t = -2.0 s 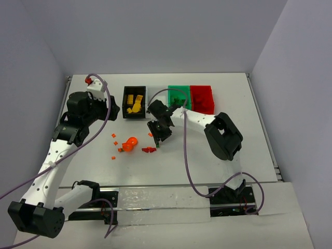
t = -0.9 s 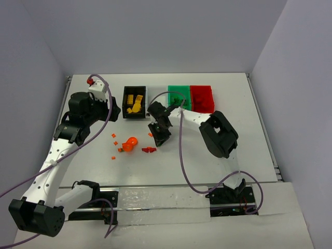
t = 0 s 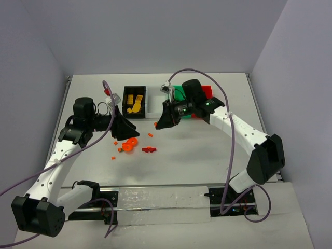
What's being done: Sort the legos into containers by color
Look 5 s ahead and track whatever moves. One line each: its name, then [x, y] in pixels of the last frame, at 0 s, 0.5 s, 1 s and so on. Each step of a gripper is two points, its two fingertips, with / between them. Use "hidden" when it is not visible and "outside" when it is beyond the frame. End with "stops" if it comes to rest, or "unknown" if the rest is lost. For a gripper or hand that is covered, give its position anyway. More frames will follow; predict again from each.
small green lego: hidden hidden [150, 134] [150, 134] [150, 134] [151, 135] [151, 138] [154, 139] [162, 127] [169, 118] hidden
small orange lego: [155, 124] [151, 129] [148, 135] [148, 136] [148, 136] [148, 137] [148, 138] [148, 139] [147, 133] [147, 119] hidden
robot's left gripper: [136, 127]/[139, 133] [142, 130]/[142, 136] [147, 132]/[147, 137] [149, 134]/[149, 138] [149, 135]/[149, 139] [149, 137]/[149, 139] [149, 139]/[149, 140] [149, 141]/[149, 142] [148, 141]/[148, 143] [146, 121]/[147, 122] [152, 89]/[153, 89]
robot's right gripper: [156, 128]/[157, 126] [151, 137]/[151, 135] [149, 139]/[149, 137] [149, 140]/[149, 138] [149, 140]/[149, 138] [149, 141]/[149, 139] [149, 143]/[149, 138] [149, 142]/[150, 139] [153, 138]/[153, 136] [168, 112]/[169, 110] [177, 98]/[179, 97]

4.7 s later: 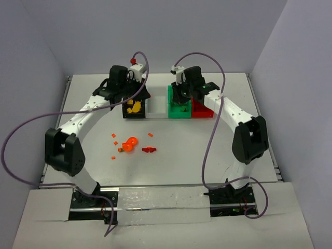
robot's left gripper: [148, 95]/[150, 96] [155, 89]/[156, 90] [154, 92]/[158, 93] [152, 87]/[160, 90] [135, 102]/[141, 106] [125, 130]/[128, 134] [120, 129]/[122, 132] [120, 128]/[122, 132] [119, 129]/[122, 132] [123, 134]/[126, 137] [137, 141]/[138, 144]
robot's right gripper: [174, 100]/[176, 99] [179, 97]/[181, 96] [175, 93]/[184, 91] [173, 89]/[184, 86] [172, 101]/[182, 96] [156, 150]/[157, 142] [152, 157]/[154, 148] [152, 154]/[153, 144] [153, 150]/[153, 147] stops

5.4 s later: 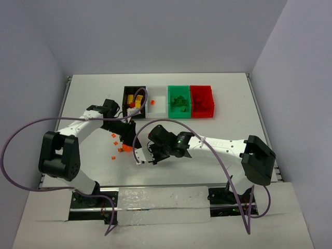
red sloped lego: hidden hidden hidden hidden hidden [140, 132] [141, 126] [142, 122] [143, 120] [147, 119] [150, 120]
flat orange lego: hidden hidden hidden hidden hidden [141, 128] [141, 121] [142, 117] [143, 114] [146, 112] [146, 110]
robot's left gripper: [141, 145]/[142, 148] [146, 149]/[147, 151] [146, 149]/[147, 151] [147, 152]/[148, 153] [148, 153]/[148, 153] [141, 130]/[141, 130] [142, 119]/[142, 119] [142, 116]/[142, 116] [142, 114]/[142, 114] [147, 113]/[147, 113] [148, 112]/[148, 112]
robot's right gripper: [155, 154]/[154, 153] [153, 155]/[152, 154] [152, 155]/[152, 154] [153, 155]/[152, 153] [153, 155]/[153, 154] [173, 138]/[173, 137] [196, 100]/[197, 99] [198, 97]/[202, 95] [191, 98]/[197, 94] [150, 120]/[153, 112] [148, 121]/[149, 117]

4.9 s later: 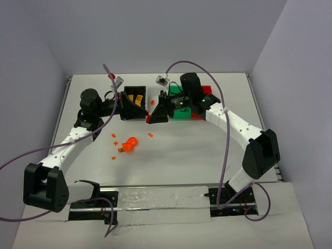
red sloped lego: [148, 119] [158, 123] [164, 126] hidden hidden [202, 103] [202, 103] [202, 103] hidden hidden hidden
flat orange lego: [147, 112] [142, 105] [139, 100] hidden [156, 102] stops
robot's left gripper: [147, 112]/[147, 112] [148, 113]/[148, 113] [145, 92]/[145, 92] [158, 90]/[158, 90] [153, 90]/[160, 92] [144, 85]/[150, 88] [120, 127]/[125, 132] [114, 149]/[118, 153] [118, 146]/[121, 150] [125, 138]/[127, 141] [127, 141]/[128, 145]
robot's right gripper: [148, 122]/[150, 117] [148, 120]/[148, 118] [175, 120]/[176, 119] [197, 93]/[200, 92] [199, 95]/[201, 94] [199, 93]/[202, 92] [196, 93]/[206, 90] [194, 91]/[204, 88] [191, 99]/[201, 96] [186, 103]/[195, 100] [186, 105]/[194, 101]

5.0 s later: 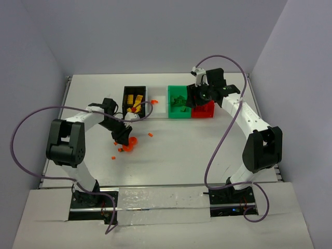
round orange lego: [127, 147] [127, 146] [129, 143] [138, 128] [147, 112] [147, 111] [147, 112] [148, 113] [147, 113] [141, 107] [153, 96]
small green lego: [122, 150] [122, 149] [125, 148] [137, 134] [150, 119] [150, 118] [151, 119] [151, 120] [150, 120] [153, 125] [171, 118]
small orange lego: [119, 150] [119, 149] [122, 148] [134, 136] [147, 122] [148, 122] [148, 123] [148, 124] [147, 124] [151, 129] [168, 120]
robot's left gripper: [127, 141]/[128, 145] [127, 143]/[127, 144] [129, 140]/[129, 140] [136, 114]/[136, 114] [145, 109]/[145, 109] [145, 109]/[145, 109] [146, 110]/[146, 110] [146, 111]/[146, 111] [146, 110]/[146, 110] [139, 105]/[139, 105] [153, 83]/[153, 83]
robot's right gripper: [186, 105]/[194, 102] [185, 107]/[193, 103] [184, 108]/[191, 105] [171, 118]/[177, 114] [156, 122]/[160, 117] [154, 120]/[154, 117] [152, 120]/[151, 119] [150, 121]/[149, 120] [150, 122]/[149, 121] [153, 126]/[152, 125] [173, 113]/[174, 113]

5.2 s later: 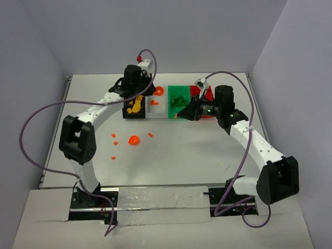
small green lego: [178, 115] [181, 113] [181, 113] [170, 122] [168, 125] [167, 126] [167, 126] [167, 126] [167, 126] [173, 122] [174, 103]
small orange lego: [175, 116] [178, 114] [178, 114] [168, 125] [165, 129] [164, 130] [164, 129] [164, 130] [163, 130] [158, 122] hidden
robot's left gripper: [155, 89]/[155, 89] [152, 92]/[155, 93] [154, 96]/[159, 96] [151, 111]/[153, 115] [158, 123]/[158, 129] [161, 126]/[162, 132] [165, 129]/[166, 134] [166, 131]/[166, 133] [165, 133]/[165, 134] [161, 114]/[162, 115] [157, 99]/[160, 100]
robot's right gripper: [178, 114]/[179, 113] [180, 112]/[182, 111] [180, 112]/[182, 111] [170, 123]/[170, 122] [167, 127]/[167, 126] [166, 128]/[166, 126] [166, 128]/[166, 126] [165, 128]/[166, 126] [166, 129]/[166, 127] [172, 124]/[173, 122] [174, 103]/[176, 102]

